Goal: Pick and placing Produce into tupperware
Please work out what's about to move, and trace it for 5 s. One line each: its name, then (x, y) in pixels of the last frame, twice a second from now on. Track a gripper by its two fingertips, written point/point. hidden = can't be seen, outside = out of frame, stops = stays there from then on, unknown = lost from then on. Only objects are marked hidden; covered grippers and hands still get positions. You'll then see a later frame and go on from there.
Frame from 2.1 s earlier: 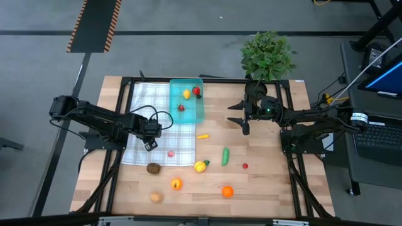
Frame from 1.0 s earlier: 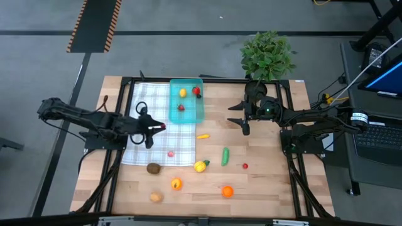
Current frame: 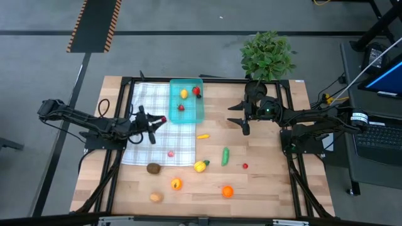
dark red raspberry: (164, 119) (164, 113) (170, 109) (180, 104) (182, 104) (185, 105) hidden hidden hidden (189, 110) (189, 110)
robot's left gripper: (165, 117)/(166, 120) (164, 112)/(166, 114) (170, 107)/(172, 110) (183, 100)/(185, 103) (190, 101)/(191, 103) (187, 104)/(188, 106) (187, 105)/(188, 107) (187, 107)/(188, 110) (190, 104)/(192, 108) (193, 103)/(194, 108) (178, 108)/(179, 112)

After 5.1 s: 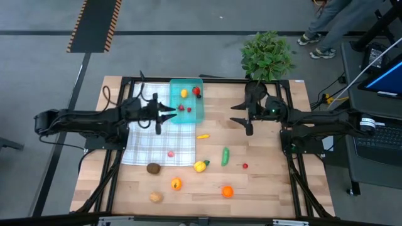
robot's left gripper: (176, 110)/(176, 115) (173, 118)/(173, 122) (175, 128)/(175, 130) (178, 139)/(177, 141) (178, 142)/(178, 142) stops
robot's right gripper: (230, 118)/(231, 109) (234, 131)/(236, 122) (237, 149)/(237, 142) (239, 158)/(241, 152) (239, 171)/(240, 165) (239, 174)/(242, 164) (239, 175)/(241, 164) (245, 171)/(248, 160) stops

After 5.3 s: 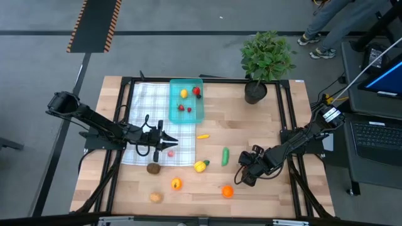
small round red fruit: hidden hidden hidden (218, 151) (206, 138) (202, 131) (198, 130) stops
robot's left gripper: (178, 141)/(178, 144) (178, 142)/(178, 143) (178, 142)/(178, 142) (178, 142)/(178, 143) (179, 139)/(179, 142) (180, 126)/(180, 134) (189, 127)/(189, 136) (197, 129)/(197, 137) (197, 130)/(197, 135) (197, 129)/(197, 129) (197, 128)/(197, 128)
robot's right gripper: (244, 169)/(246, 163) (242, 168)/(243, 165) (231, 165)/(233, 161) (214, 152)/(214, 148) (204, 140)/(204, 136) (201, 134)/(201, 130) (196, 133)/(196, 129) (196, 134)/(196, 130) (196, 134)/(196, 130) (196, 134)/(196, 130) (197, 136)/(195, 126)

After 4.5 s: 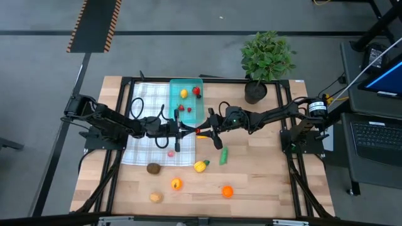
small round red fruit: (197, 131) (197, 129) (193, 119) (187, 109) (184, 107) (183, 105) (183, 106) (184, 109) (186, 112) stops
robot's left gripper: (197, 129)/(197, 129) (197, 128)/(197, 128) (194, 119)/(194, 119) (186, 106)/(186, 106) (186, 104)/(186, 104) (185, 99)/(185, 99) (184, 106)/(184, 106) (184, 110)/(184, 110) (186, 107)/(187, 110) (184, 119)/(185, 121) (180, 136)/(179, 137)
robot's right gripper: (196, 134)/(196, 130) (197, 136)/(195, 126) (199, 125)/(199, 116) (200, 112)/(204, 103) (200, 112)/(204, 103) (200, 112)/(204, 104) (201, 113)/(204, 104) (201, 113)/(204, 104) (201, 114)/(204, 105) (205, 121)/(208, 111) (214, 139)/(214, 128)

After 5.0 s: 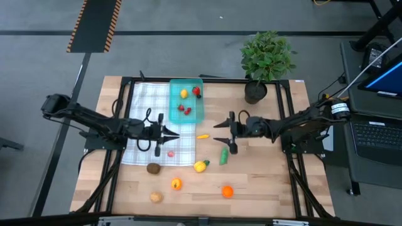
yellow baby corn: (203, 136) (203, 136) (203, 136) (203, 136) (203, 136) (203, 136) (202, 134) (202, 131) (202, 129) (199, 123) (197, 118)
robot's right gripper: (214, 139)/(214, 128) (214, 139)/(214, 128) (214, 141)/(214, 131) (212, 140)/(212, 130) (208, 140)/(209, 131) (206, 143)/(206, 134) (206, 141)/(206, 136) (205, 137)/(205, 137) (205, 130)/(205, 130) (200, 133)/(200, 133) (199, 127)/(199, 127)

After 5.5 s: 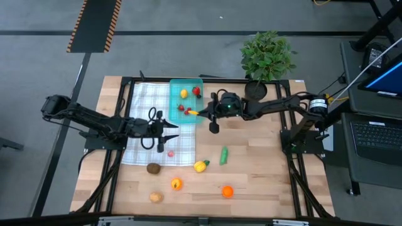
yellow baby corn: (195, 113) (195, 103) (194, 104) (192, 106) (192, 109) (194, 116) stops
robot's left gripper: (179, 127)/(179, 135) (179, 125)/(179, 132) (179, 125)/(179, 132) (179, 125)/(179, 133) (179, 125)/(179, 132) (179, 125)/(179, 132) (179, 126)/(179, 133) (179, 132)/(179, 139) (177, 139)/(177, 147) (174, 150)/(175, 158) (172, 150)/(174, 157)
robot's right gripper: (198, 114)/(198, 114) (198, 103)/(198, 103) (199, 107)/(199, 107) (195, 108)/(195, 108) (196, 111)/(196, 111) (195, 114)/(196, 111) (192, 111)/(192, 106) (200, 118)/(200, 113) (214, 129)/(214, 124) (214, 134)/(213, 128) (214, 135)/(214, 129)

